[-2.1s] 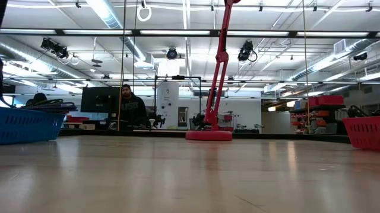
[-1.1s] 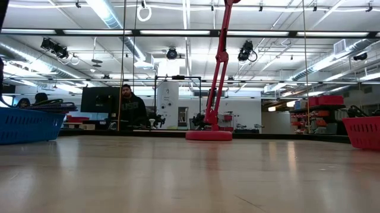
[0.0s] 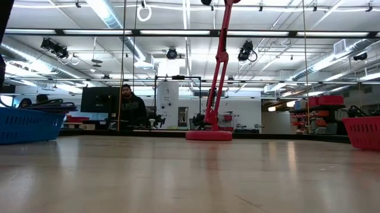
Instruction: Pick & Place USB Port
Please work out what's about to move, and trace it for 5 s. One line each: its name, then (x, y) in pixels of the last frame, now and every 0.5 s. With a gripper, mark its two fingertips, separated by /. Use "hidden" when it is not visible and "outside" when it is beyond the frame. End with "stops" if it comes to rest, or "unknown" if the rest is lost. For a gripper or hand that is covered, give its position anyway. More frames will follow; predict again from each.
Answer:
green coiled USB cable: hidden hidden hidden hidden hidden (145, 6) (52, 16) (22, 59) (19, 70) (17, 77) (17, 79)
robot's left gripper: outside outside outside outside outside (147, 10)/(147, 10) (57, 9)/(57, 9) (2, 65)/(2, 65) outside outside outside

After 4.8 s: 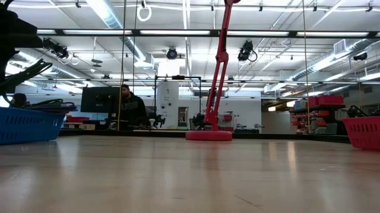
green coiled USB cable: (17, 78) (17, 81) (15, 91) (16, 100) (23, 104) stops
robot's left gripper: outside outside outside outside outside/(9, 94) (76, 47)/(84, 45) outside (170, 25)/(171, 13) (159, 39)/(159, 28) (159, 40)/(159, 28) (124, 52)/(122, 42)
robot's right gripper: outside outside outside outside outside outside outside outside (206, 56)/(206, 59) (212, 68)/(212, 71) (235, 38)/(234, 41)

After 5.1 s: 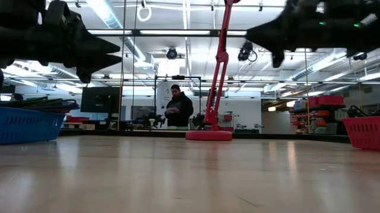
robot's left gripper: (121, 58)/(120, 49) (115, 40)/(112, 29) (97, 5)/outside outside outside outside outside (97, 44)/(90, 33) (99, 49)/(91, 38) stops
robot's right gripper: (245, 34)/(244, 37) (283, 51)/(281, 54) (306, 12)/(303, 16) outside/(310, 2) (297, 31)/(297, 34) (292, 52)/(293, 53) (295, 43)/(294, 45) stops

